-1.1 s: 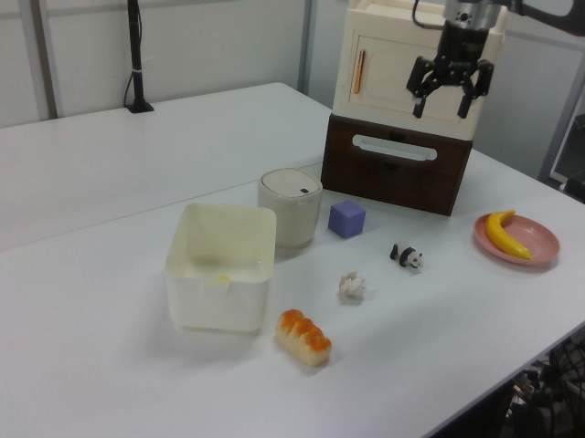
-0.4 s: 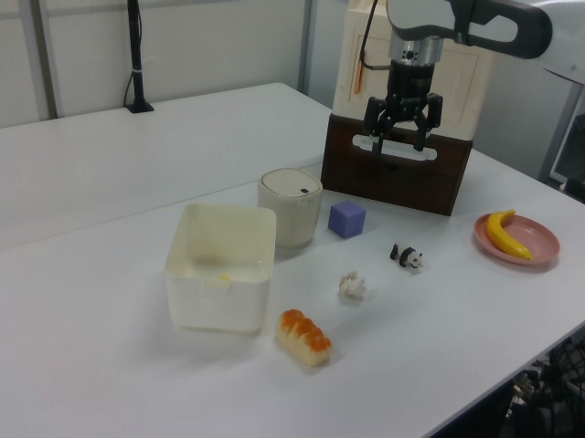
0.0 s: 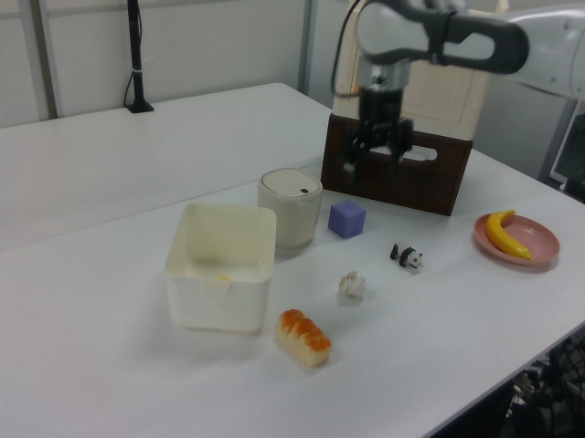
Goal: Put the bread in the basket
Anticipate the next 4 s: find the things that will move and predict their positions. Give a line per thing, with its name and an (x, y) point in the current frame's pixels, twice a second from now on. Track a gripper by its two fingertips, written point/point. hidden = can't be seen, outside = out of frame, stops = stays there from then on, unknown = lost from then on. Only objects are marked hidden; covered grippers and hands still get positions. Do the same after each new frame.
bread loaf with orange top: (303, 338) (303, 338) (303, 338) (304, 338) (305, 335) (306, 278) (286, 202) (248, 260) (238, 271)
gripper: (389, 178)/(352, 186) (348, 227)/(314, 240) (328, 286)/(297, 304) (319, 323)/(292, 345) (316, 333)/(306, 342) (318, 273)/(315, 276) (285, 187)/(281, 187) (255, 215)/(236, 211) (307, 202)/(267, 204)

